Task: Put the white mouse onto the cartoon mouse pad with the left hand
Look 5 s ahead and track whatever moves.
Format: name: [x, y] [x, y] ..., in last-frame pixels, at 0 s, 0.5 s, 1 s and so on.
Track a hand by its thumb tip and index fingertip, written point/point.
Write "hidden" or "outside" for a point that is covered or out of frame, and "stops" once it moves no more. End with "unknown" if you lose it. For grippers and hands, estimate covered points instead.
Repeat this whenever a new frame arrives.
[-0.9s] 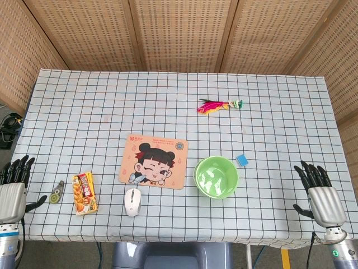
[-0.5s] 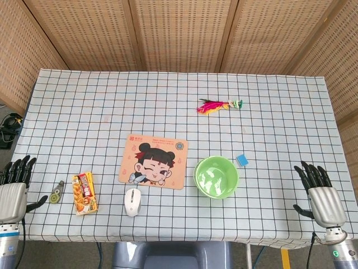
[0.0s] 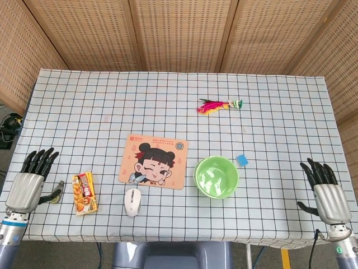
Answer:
white computer mouse: [133, 202] [133, 202] [133, 202] [133, 202] [133, 202] [134, 203] [133, 188] [137, 170] [147, 163] [151, 161] [154, 160]
left robot hand: [60, 190]/[59, 152] [86, 189]/[106, 161] [102, 198]/[126, 180] [115, 203]/[141, 191] [122, 206]/[146, 196] [125, 206]/[147, 199] [124, 192]/[144, 186] [129, 175]/[148, 169] [139, 168]/[159, 164] [141, 167]/[166, 161] [137, 165]/[160, 157]
right robot hand: [298, 202]/[300, 163] [304, 198]/[309, 159] [308, 197]/[316, 157] [312, 195]/[321, 155] [314, 194]/[324, 154] [314, 193]/[325, 154] [316, 192]/[329, 154] [321, 191]/[334, 152] [323, 190]/[338, 151] [323, 190]/[339, 151] [319, 191]/[332, 153]

